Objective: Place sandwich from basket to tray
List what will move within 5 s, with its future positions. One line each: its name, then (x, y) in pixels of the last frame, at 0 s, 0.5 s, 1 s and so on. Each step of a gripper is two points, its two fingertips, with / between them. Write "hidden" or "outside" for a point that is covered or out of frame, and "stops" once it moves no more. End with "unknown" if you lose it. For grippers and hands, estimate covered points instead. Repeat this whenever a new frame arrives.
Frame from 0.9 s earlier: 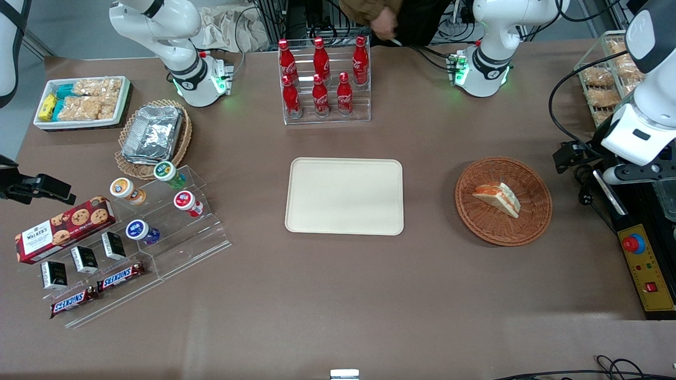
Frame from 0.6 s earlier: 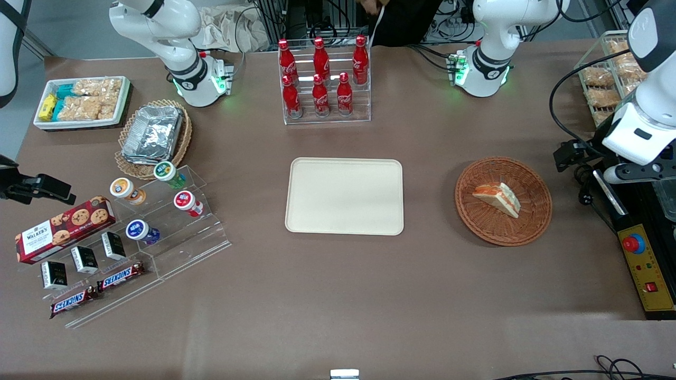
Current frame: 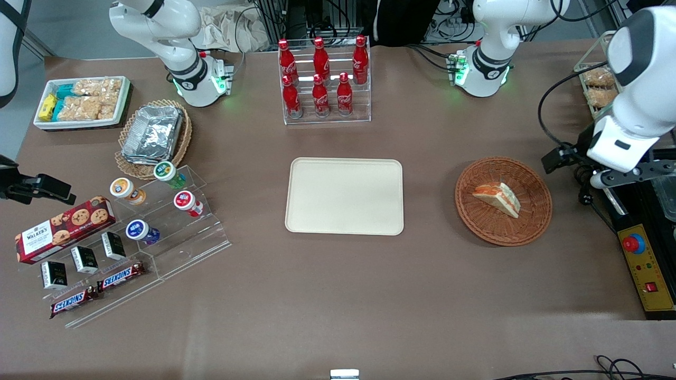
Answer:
wrapped triangular sandwich: (499, 197) (499, 197) (499, 197) (499, 197) (499, 197) (500, 197) (515, 191) (533, 185) (511, 185) hidden hidden
gripper: (548, 170)/(586, 162) (523, 185)/(549, 168) (505, 199)/(524, 178) (497, 201)/(515, 180) (500, 200)/(516, 179) (497, 203)/(509, 185) (510, 191)/(515, 183) (540, 181)/(545, 176) (514, 182)/(520, 179) (432, 184)/(437, 183) (386, 190)/(391, 190)

